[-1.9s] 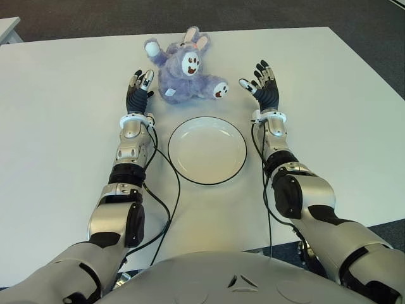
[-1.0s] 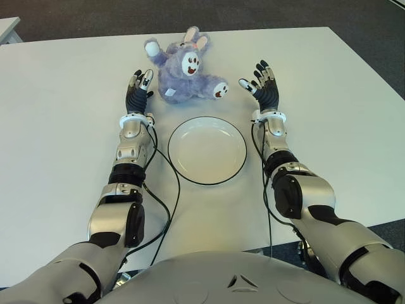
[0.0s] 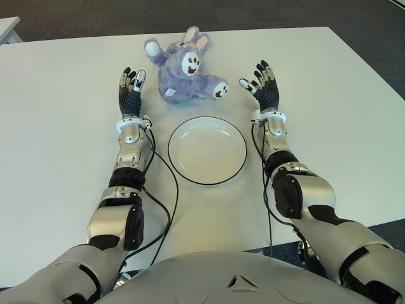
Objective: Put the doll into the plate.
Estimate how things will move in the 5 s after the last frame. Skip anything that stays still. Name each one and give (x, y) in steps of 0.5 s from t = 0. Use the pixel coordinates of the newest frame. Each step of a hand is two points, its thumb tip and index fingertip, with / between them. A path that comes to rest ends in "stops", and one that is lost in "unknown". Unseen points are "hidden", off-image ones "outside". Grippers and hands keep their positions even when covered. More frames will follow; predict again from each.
left robot hand: (142, 71)/(128, 68) (133, 69)/(117, 65) (128, 63)/(109, 57) (129, 61)/(105, 49) (134, 63)/(103, 42) (138, 64)/(101, 36) (139, 64)/(101, 32) (140, 65)/(103, 30) (143, 68)/(109, 31) (149, 72)/(116, 33) (155, 73)/(126, 29)

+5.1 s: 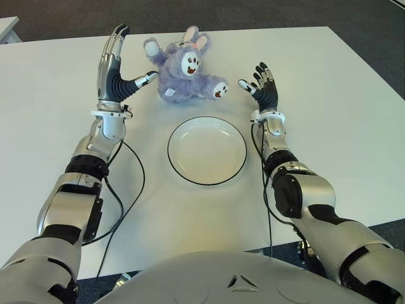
left robot hand: (156, 73)/(128, 28) (160, 72)/(132, 20) (165, 70)/(139, 18) (168, 70)/(146, 17) (176, 73)/(158, 23) (181, 76)/(165, 23) (186, 84)/(172, 31) (191, 91)/(180, 38) (195, 93)/(186, 42) (193, 86)/(185, 43) (187, 73)/(181, 38)

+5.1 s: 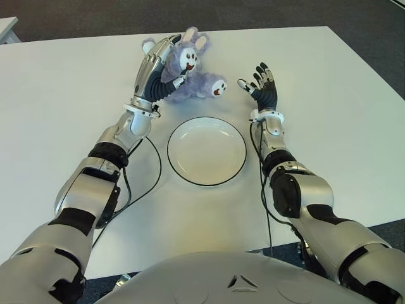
left robot hand: (186, 70)/(180, 36) (185, 68)/(179, 35) (188, 68)/(181, 35) (190, 66)/(183, 33) (190, 64)/(184, 32) (190, 62)/(185, 31) (192, 61)/(188, 31) (194, 60)/(190, 32) stops

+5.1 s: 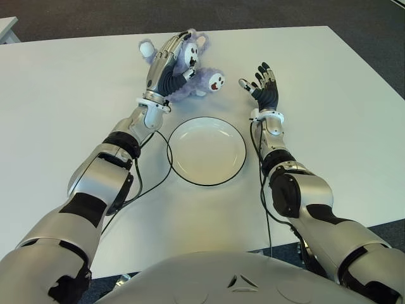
left robot hand: (194, 61)/(191, 34) (193, 61)/(191, 35) (193, 62)/(192, 36) (194, 63)/(194, 39) (195, 65)/(195, 41) (195, 67)/(195, 43) (194, 70)/(195, 45) (194, 71)/(195, 45) (193, 73)/(194, 47) (192, 76)/(192, 49) (191, 76)/(190, 49)

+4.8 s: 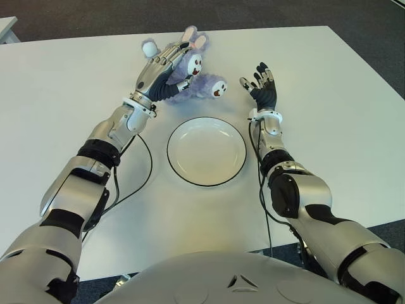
left robot hand: (192, 76)/(191, 48) (190, 77)/(188, 50) (192, 81)/(190, 54) (193, 85)/(191, 58) (194, 86)/(193, 59) (193, 85)/(194, 57) (192, 83)/(195, 55) (194, 84)/(198, 56) (196, 83)/(198, 54) (198, 83)/(200, 55) (201, 80)/(201, 55)

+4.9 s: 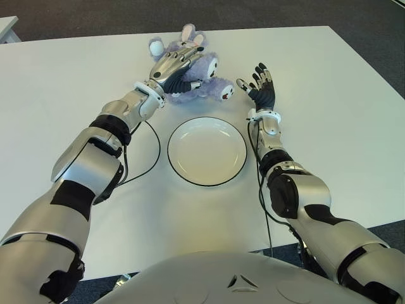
purple plush rabbit doll: (189, 68) (185, 69) (181, 70) (175, 71) (174, 71) (173, 71) (171, 69) (170, 63) (171, 58) (173, 55) (176, 53)
left robot hand: (201, 81)/(202, 55) (200, 76)/(197, 54) (199, 72)/(191, 53) (193, 72)/(188, 53) (192, 71)/(187, 52) (190, 70)/(185, 51) (189, 66)/(182, 47) (188, 55)/(178, 34) (190, 49)/(179, 27) (192, 45)/(181, 20) (195, 44)/(185, 18)

